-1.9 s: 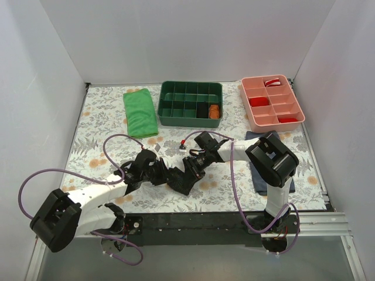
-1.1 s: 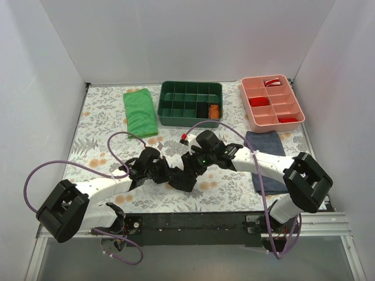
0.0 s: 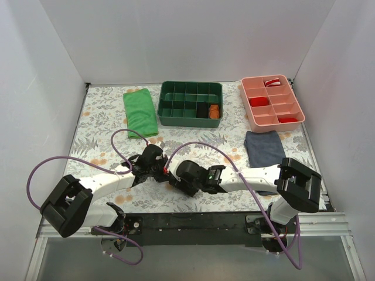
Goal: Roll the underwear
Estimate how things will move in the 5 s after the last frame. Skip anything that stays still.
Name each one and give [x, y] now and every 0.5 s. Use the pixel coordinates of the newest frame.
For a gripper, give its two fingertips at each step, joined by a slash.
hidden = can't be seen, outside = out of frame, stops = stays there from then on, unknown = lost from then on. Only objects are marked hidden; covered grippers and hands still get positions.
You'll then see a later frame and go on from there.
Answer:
black striped underwear: [181, 183] [180, 184] [180, 183] [178, 185] [175, 186] stops
robot's left gripper: [177, 178]/[177, 178] [177, 178]/[177, 178] [176, 177]/[177, 177] [168, 178]/[174, 176] [158, 172]/[169, 167] [159, 175]/[166, 172] [166, 175]/[168, 174] [170, 182]/[170, 182] [170, 181]/[170, 181] stops
robot's right gripper: [184, 190]/[189, 180] [184, 191]/[188, 182] [183, 189]/[185, 185] [179, 191]/[181, 188] [177, 194]/[178, 191] [176, 193]/[177, 191] [176, 191]/[177, 190] [176, 190]/[178, 190] [176, 190]/[178, 190] [177, 188]/[183, 183] [178, 190]/[188, 175]

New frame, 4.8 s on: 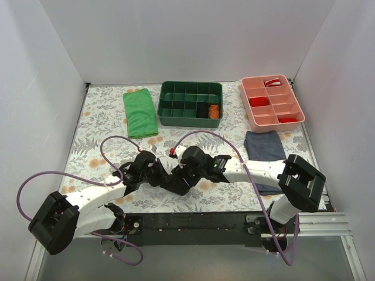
black striped underwear: [175, 185] [173, 185] [171, 184] [170, 184] [171, 184] [172, 184] [172, 183] [172, 184] [174, 182] [181, 173] [186, 158]
robot's left gripper: [172, 180]/[172, 180] [172, 179]/[172, 179] [173, 179]/[173, 179] [173, 178]/[173, 178] [174, 178]/[174, 178] [174, 179]/[174, 179] [175, 178]/[175, 178] [173, 177]/[174, 177] [158, 173]/[169, 168] [151, 171]/[162, 165] [152, 171]/[163, 165]
robot's right gripper: [178, 187]/[185, 179] [177, 194]/[186, 178] [172, 196]/[180, 178] [173, 197]/[181, 180] [175, 199]/[183, 183] [177, 194]/[183, 184] [178, 192]/[181, 186] [177, 191]/[181, 185] [178, 191]/[182, 186] [187, 179]/[192, 176] [192, 163]/[197, 161]

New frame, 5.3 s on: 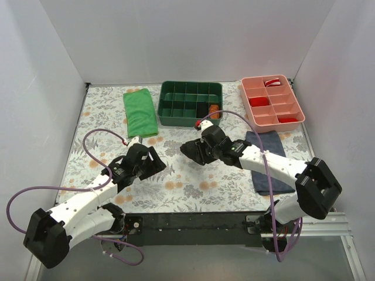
black striped underwear: [193, 151] [195, 115] [193, 97] [188, 103] [187, 107] [187, 109] [189, 111] [197, 116] [201, 119] stops
green compartment tray: [190, 104] [190, 104] [190, 104] [190, 104] [190, 104] [190, 104] [191, 104] [197, 110] [200, 113] stops
robot's left gripper: [154, 171]/[165, 166] [156, 174]/[167, 169] [158, 174]/[170, 170] [159, 176]/[171, 172] [160, 177]/[171, 173] [160, 177]/[171, 173] [159, 178]/[171, 174] stops
robot's right gripper: [197, 158]/[203, 156] [206, 116]/[213, 115] [191, 95]/[197, 94] [195, 102]/[201, 101] [194, 108]/[200, 107] [191, 111]/[197, 109] [187, 115]/[193, 114] [198, 124]/[203, 123] [205, 115]/[211, 115] [208, 110]/[214, 109] [207, 122]/[213, 120]

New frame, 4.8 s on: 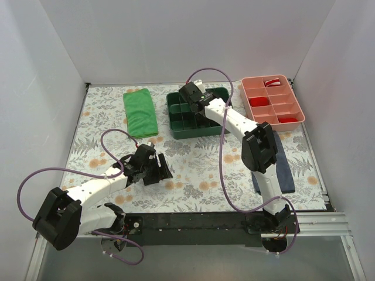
robot's right gripper: [206, 115]/[211, 113] [206, 122]/[212, 120] [201, 126]/[206, 124] [200, 127]/[206, 126] [198, 125]/[208, 123] [202, 117]/[206, 116] [198, 114]/[198, 114] [197, 114]/[197, 114] [197, 116]/[197, 116] [195, 117]/[197, 117] [191, 107]/[202, 105]

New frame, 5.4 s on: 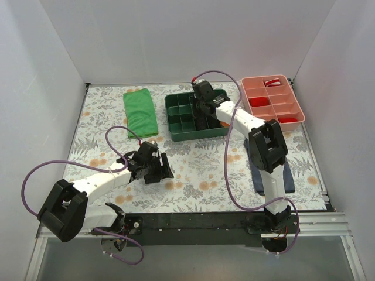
robot's left gripper: [161, 180]/[173, 177] [161, 180]/[173, 177] [161, 180]/[173, 177] [160, 180]/[172, 177] [160, 180]/[171, 177] [160, 180]/[171, 177] [160, 180]/[171, 177] [160, 179]/[172, 176] [159, 175]/[174, 170] [159, 169]/[176, 164] [157, 167]/[175, 163]
robot's right gripper: [196, 114]/[196, 114] [195, 116]/[195, 116] [195, 116]/[195, 116] [195, 111]/[195, 111] [195, 111]/[195, 111] [194, 115]/[194, 115] [194, 117]/[195, 117] [196, 111]/[203, 109] [201, 138]/[209, 137] [195, 139]/[202, 138] [189, 129]/[197, 128]

